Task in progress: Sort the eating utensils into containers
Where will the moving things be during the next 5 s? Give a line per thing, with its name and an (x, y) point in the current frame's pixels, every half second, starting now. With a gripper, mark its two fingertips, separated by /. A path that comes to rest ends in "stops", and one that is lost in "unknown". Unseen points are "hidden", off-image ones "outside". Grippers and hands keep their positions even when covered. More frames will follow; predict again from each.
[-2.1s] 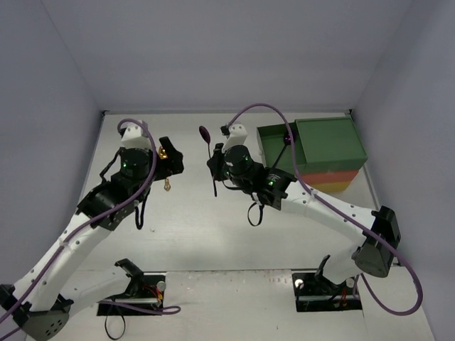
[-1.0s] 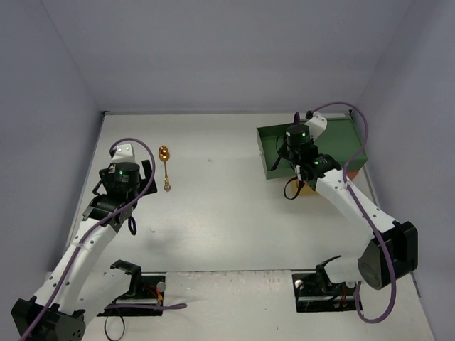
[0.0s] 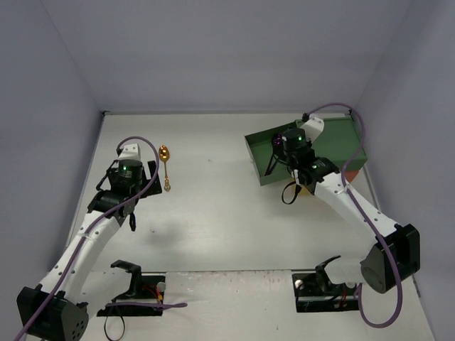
gold spoon: (165, 165) (165, 165) (165, 165) (165, 165) (165, 165) (180, 154) (224, 122) (270, 131) (284, 143) (281, 157) (281, 155)
robot's left gripper: (128, 188)/(154, 183) (134, 188)/(159, 184) (143, 180)/(166, 177) (160, 172)/(169, 171) (163, 170)/(167, 169) (167, 167)/(168, 167) (222, 114)/(224, 115) (272, 135)/(274, 136) (283, 143)/(285, 144) (284, 145)/(287, 146) (247, 133)/(272, 138)
robot's right gripper: (282, 143)/(290, 147) (254, 127)/(270, 125) (243, 145)/(258, 140) (265, 146)/(283, 142) (270, 156)/(287, 152) (274, 156)/(292, 153) (301, 156)/(321, 156) (307, 160)/(328, 161) (312, 164)/(334, 165) (313, 165)/(335, 167) (310, 159)/(333, 161)

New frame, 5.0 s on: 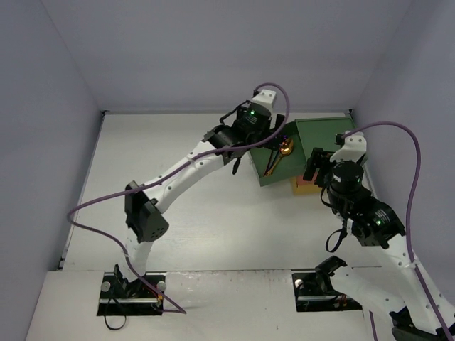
green drawer: (276, 153) (276, 154) (276, 156) (278, 160) (278, 161) (278, 161) (277, 159) (275, 155) (279, 152) (287, 150) (299, 147)
green, red and yellow drawer cabinet: (329, 154) (329, 155) (328, 156) (328, 158) (328, 158) (328, 158) (327, 158) (323, 157) (316, 157) (311, 157) (310, 156)
robot's left gripper: (251, 133)/(275, 139) (230, 148)/(252, 147) (246, 147)/(248, 147) (253, 146)/(254, 146) (250, 147)/(252, 147) (249, 148)/(250, 148) (245, 146)/(247, 146) (243, 144)/(245, 144) (246, 140)/(248, 140) (257, 141)/(262, 140) (263, 142)/(281, 138)
robot's right gripper: (310, 160)/(334, 162) (311, 158)/(335, 161) (313, 158)/(337, 161) (315, 151)/(339, 155) (335, 138)/(357, 146) (350, 138)/(371, 153) (344, 137)/(362, 151) (340, 138)/(357, 152) (331, 140)/(349, 152) (324, 141)/(343, 152) (323, 143)/(342, 154)

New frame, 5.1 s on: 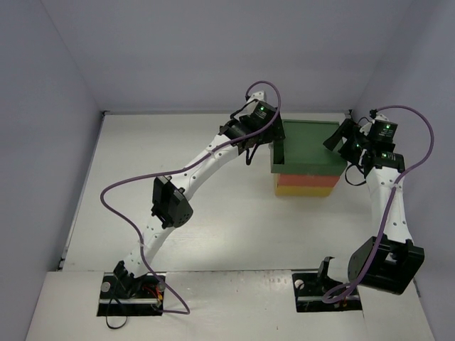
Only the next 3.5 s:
robot's left gripper: (263, 142)/(283, 138) (265, 138)/(287, 135) (276, 121)/(286, 122) (249, 126)/(255, 127) (271, 148)/(276, 150) (270, 146)/(280, 149) (185, 117)/(216, 122) (93, 166)/(127, 165)
robot's right gripper: (324, 143)/(343, 154) (325, 143)/(344, 155) (320, 144)/(339, 154) (319, 144)/(339, 154) (319, 145)/(339, 154) (324, 134)/(346, 142) (348, 123)/(385, 129) (367, 162)/(409, 171)

